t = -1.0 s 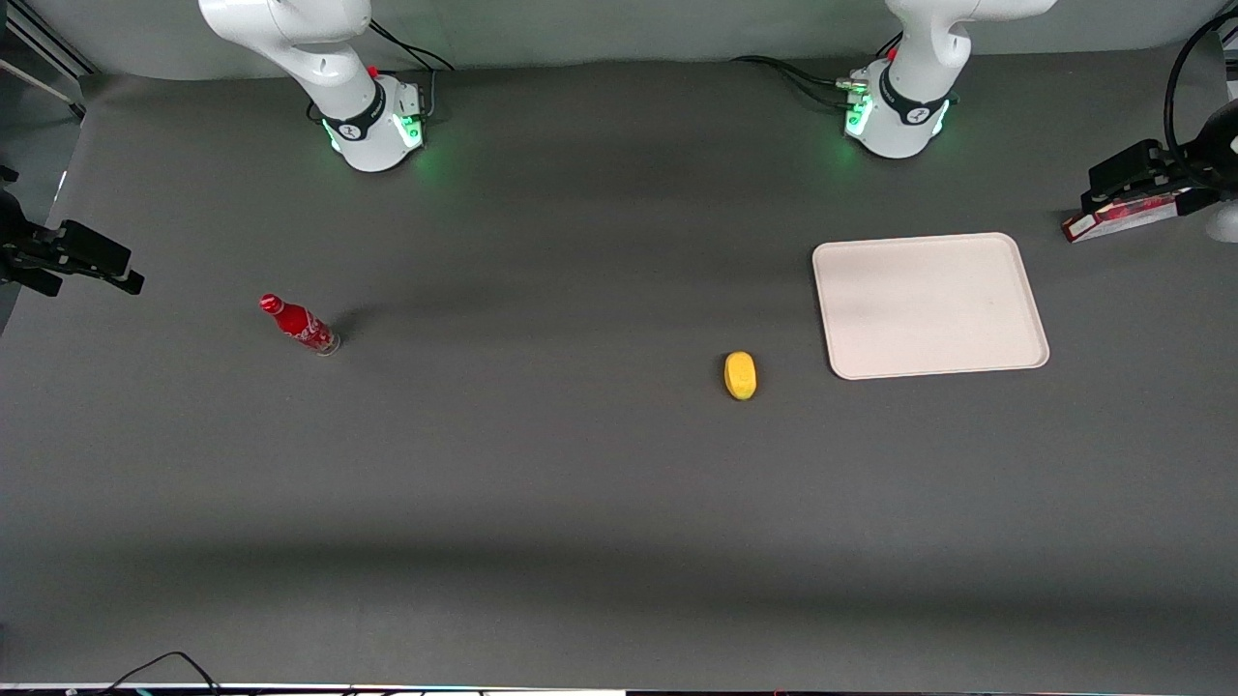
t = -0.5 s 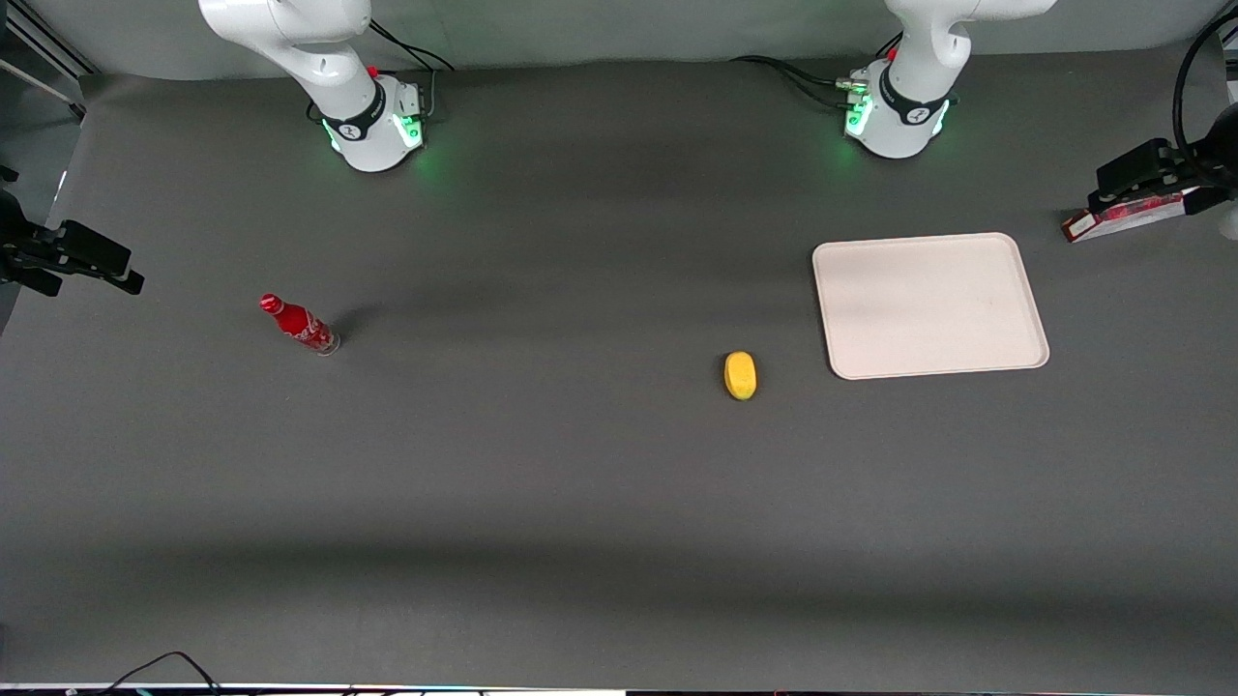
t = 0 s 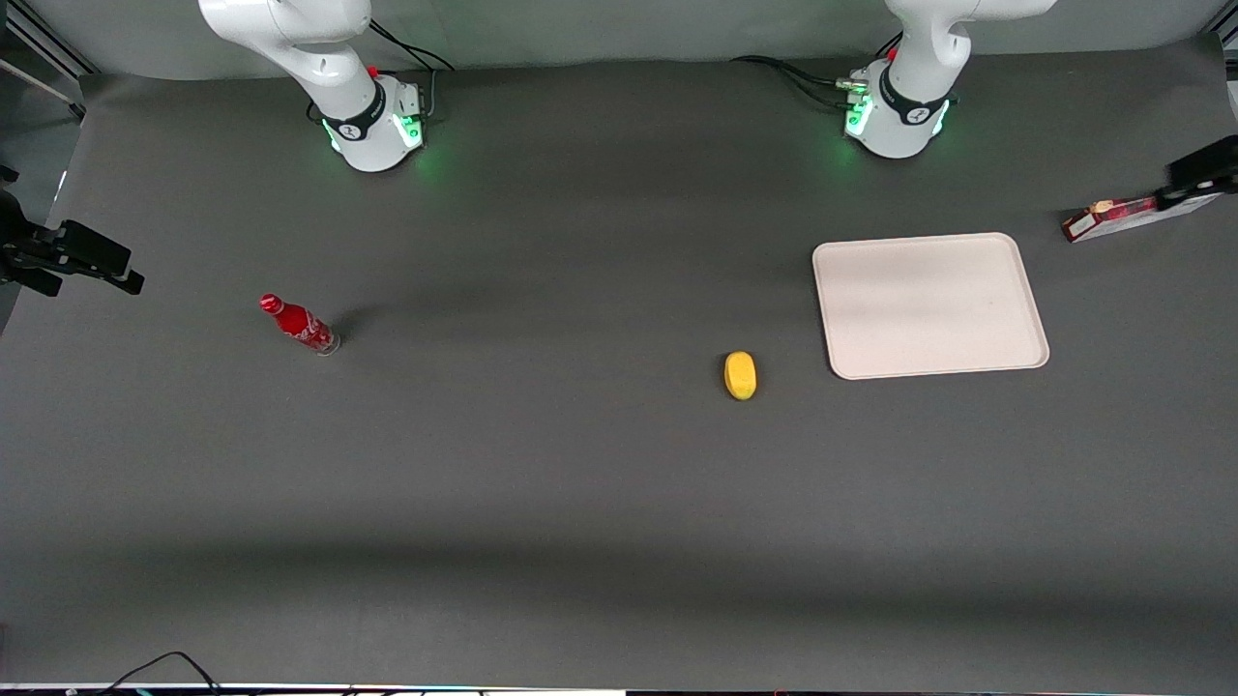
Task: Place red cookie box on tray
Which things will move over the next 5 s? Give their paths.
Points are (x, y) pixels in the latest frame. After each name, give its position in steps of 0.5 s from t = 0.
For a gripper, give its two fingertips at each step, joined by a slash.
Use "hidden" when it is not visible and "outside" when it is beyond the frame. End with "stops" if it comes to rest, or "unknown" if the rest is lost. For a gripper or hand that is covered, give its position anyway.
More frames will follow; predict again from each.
red cookie box: (1143, 209) (1143, 209) (1143, 209) (1143, 209) (1143, 209) (1138, 205) (1143, 212) (1229, 238) (1234, 302) (1201, 270) (1130, 313)
right gripper: (1159, 207)/(1155, 193) outside (1228, 244)/(1195, 191) (1165, 241)/(1138, 191) (1133, 236)/(1107, 188) (1111, 225)/(1103, 201) (1131, 229)/(1122, 208) outside outside (1182, 330)/(1182, 322) (1122, 364)/(1120, 358)

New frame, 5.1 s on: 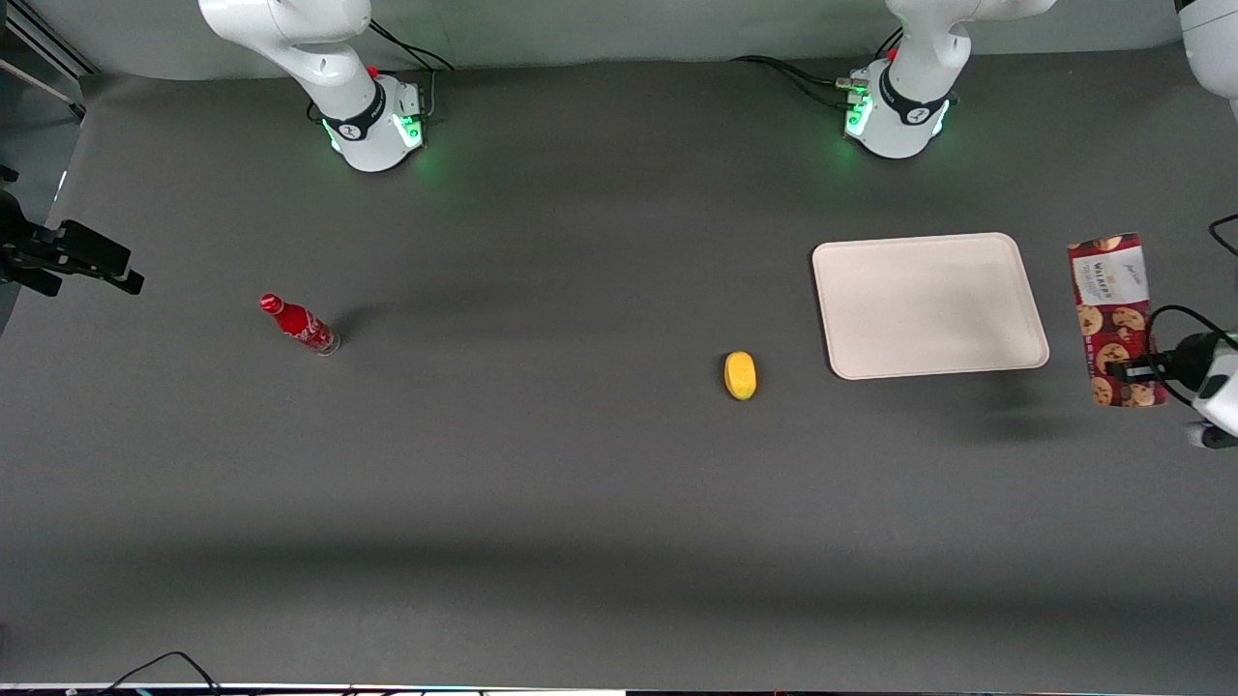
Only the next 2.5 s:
red cookie box: (1116, 321) (1053, 294) (1036, 293) (1023, 292) stops
right gripper: (1110, 371)/(1108, 365) (1050, 336)/(1050, 330) (1034, 327)/(1034, 320) (1039, 317)/(1039, 308) (1086, 291)/(1085, 279) (1095, 234)/(1093, 220)

